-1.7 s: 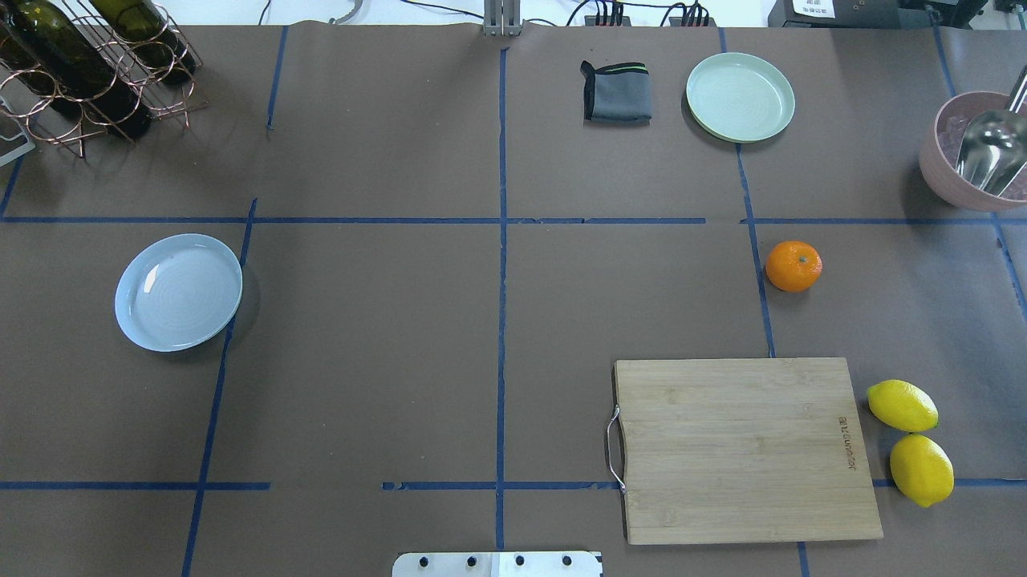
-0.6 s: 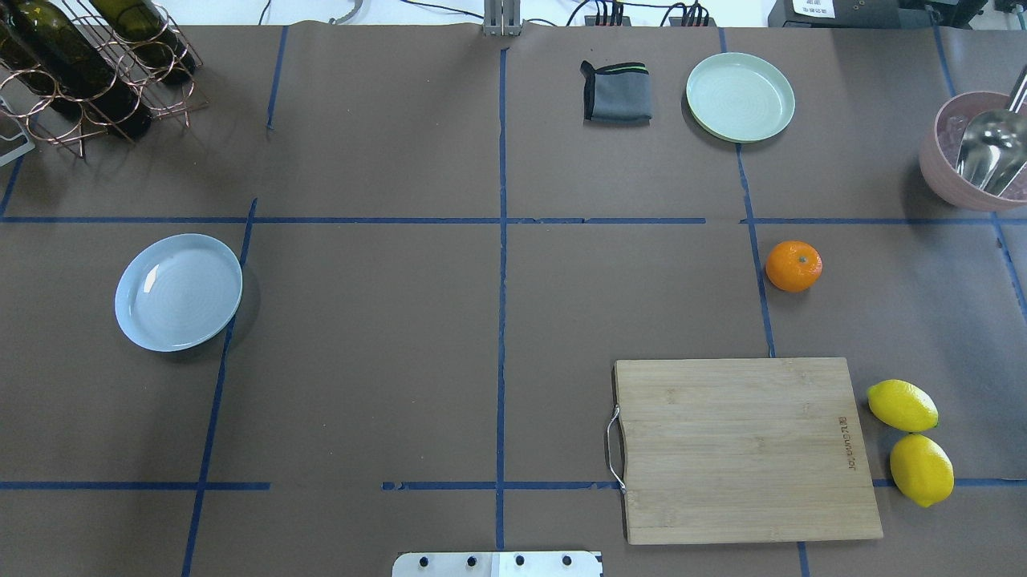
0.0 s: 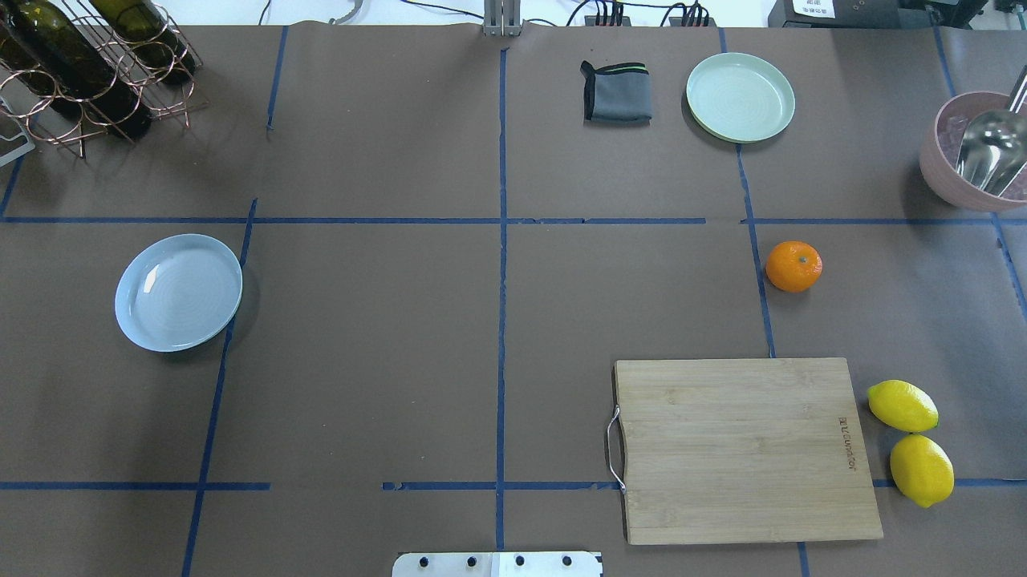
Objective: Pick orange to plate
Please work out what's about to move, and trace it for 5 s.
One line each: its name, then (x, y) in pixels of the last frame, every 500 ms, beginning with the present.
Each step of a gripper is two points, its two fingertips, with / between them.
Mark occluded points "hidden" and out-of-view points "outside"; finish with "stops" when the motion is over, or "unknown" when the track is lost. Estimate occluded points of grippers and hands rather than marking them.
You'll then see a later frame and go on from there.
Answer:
light blue plate: (178, 292) (178, 292) (178, 292) (178, 292) (178, 293) (233, 299) (364, 283) (474, 276) (498, 294) (505, 301) (505, 301)
robot's left gripper: outside outside/(38, 276) (69, 296)/(123, 298) (91, 302)/(139, 304) (115, 305)/(133, 305) (174, 292)/(175, 292) (283, 251)/(284, 250) (415, 284)/(416, 283) (439, 302)/(440, 302) (439, 302)/(451, 299) (412, 294)/(462, 282)
robot's right gripper: outside outside outside outside outside outside outside outside outside (1006, 215)/outside (847, 227)/(903, 229)

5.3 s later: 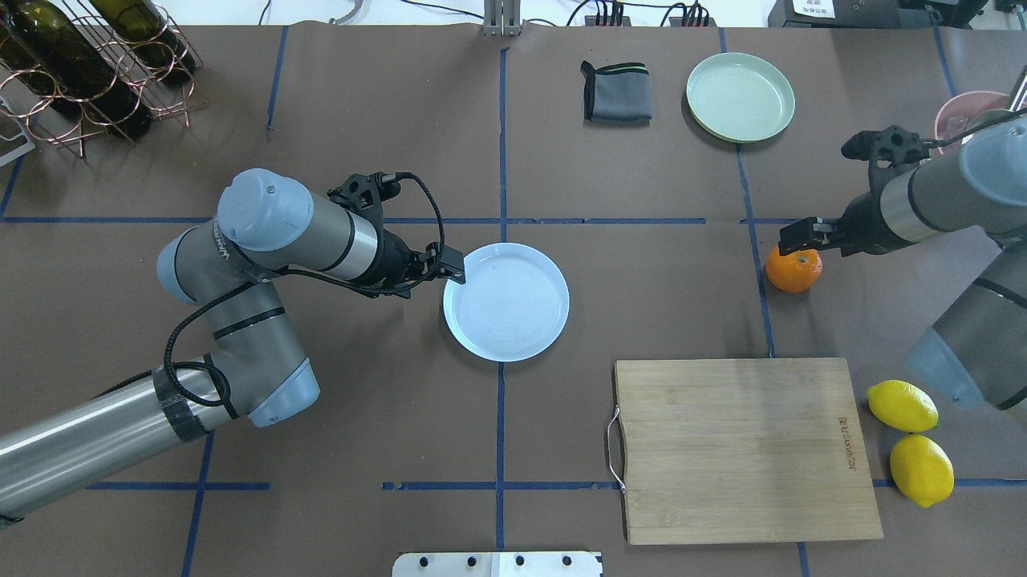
orange: (793, 266) (793, 266) (793, 266) (793, 266) (793, 266) (796, 265) (785, 262) (670, 252) (595, 259) (547, 275) (507, 289)
robot's left gripper: (409, 291)/(459, 278) (403, 294)/(453, 281) (403, 295)/(453, 282) (404, 296)/(454, 281) (404, 294)/(454, 279) (404, 294)/(454, 278) (407, 291)/(457, 276) (407, 283)/(458, 267) (358, 277)/(409, 260) (314, 276)/(364, 257) (314, 275)/(363, 256)
robot's right gripper: (781, 249)/(838, 249) (767, 261)/(824, 259) (768, 269)/(825, 267) (769, 277)/(825, 273) (762, 268)/(818, 264) (767, 264)/(820, 260) (760, 259)/(807, 257) (646, 238)/(693, 250) (514, 245)/(561, 261) (485, 269)/(531, 282) (483, 278)/(529, 291)

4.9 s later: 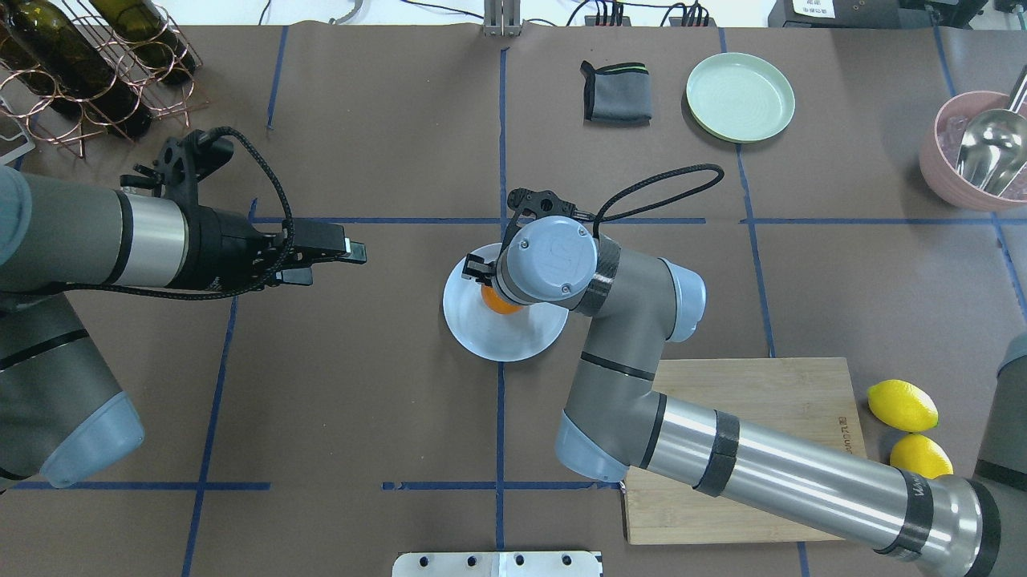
robot's left gripper: (313, 275)/(363, 256) (315, 274)/(364, 255) (314, 274)/(364, 255) (309, 274)/(359, 255) (267, 273)/(317, 259) (91, 255)/(143, 270) outside outside outside outside outside
robot's right gripper: (483, 278)/(529, 290) (485, 280)/(531, 292) (485, 282)/(539, 296) (497, 273)/(556, 290) (640, 207)/(703, 230) (854, 159)/(922, 164) outside outside outside stops

